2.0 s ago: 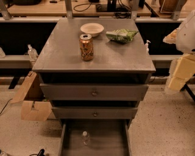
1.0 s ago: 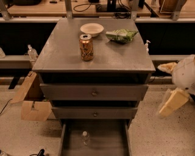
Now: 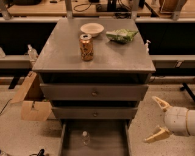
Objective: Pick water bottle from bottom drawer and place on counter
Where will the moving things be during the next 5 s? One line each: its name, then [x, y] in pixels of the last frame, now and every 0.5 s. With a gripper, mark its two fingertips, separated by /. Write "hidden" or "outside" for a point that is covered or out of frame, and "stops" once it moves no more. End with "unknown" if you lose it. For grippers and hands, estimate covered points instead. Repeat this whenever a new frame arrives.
robot gripper: [153, 97]/[144, 141] [150, 98]/[141, 142] [144, 104]/[134, 147] [130, 111]/[122, 150] [117, 119]/[109, 154] [107, 124]/[100, 155] [104, 125]/[97, 155] [97, 124]/[90, 155] [92, 123]/[85, 154] [89, 123]/[84, 152] [87, 123]/[82, 150]

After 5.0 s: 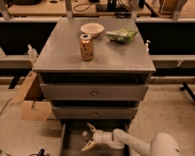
clear plastic water bottle: [86, 138] [86, 138] [85, 138] [86, 135] [83, 127] [78, 118] [74, 101] [74, 98] [74, 89] [73, 49] [71, 28]
robot gripper: [87, 123]/[82, 150] [83, 127]/[80, 145] [81, 130]/[80, 141] [80, 127]/[79, 137] [76, 119]/[74, 130] [71, 107]/[68, 121] [68, 87]/[62, 101] [67, 85]/[61, 99] [67, 75]/[61, 89] [67, 35]/[59, 43] [67, 14]/[57, 19]

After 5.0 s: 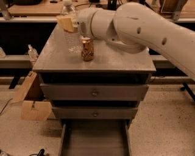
clear plastic water bottle: [71, 28] [70, 26] [68, 24] [63, 25] [55, 24] [53, 26] [52, 30] [51, 33] [51, 34] stops
robot gripper: [67, 14]/[57, 19] [67, 13]/[57, 17] [67, 13]/[58, 16] [62, 14]/[52, 17] [53, 14]/[43, 17] [50, 17]/[40, 19] [50, 20]/[40, 23] [49, 23]/[39, 26] [49, 25]/[39, 28] stops

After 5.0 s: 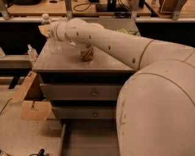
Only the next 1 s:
robot gripper: [49, 25]/[38, 28] [51, 24]/[38, 29] [55, 21]/[32, 32]

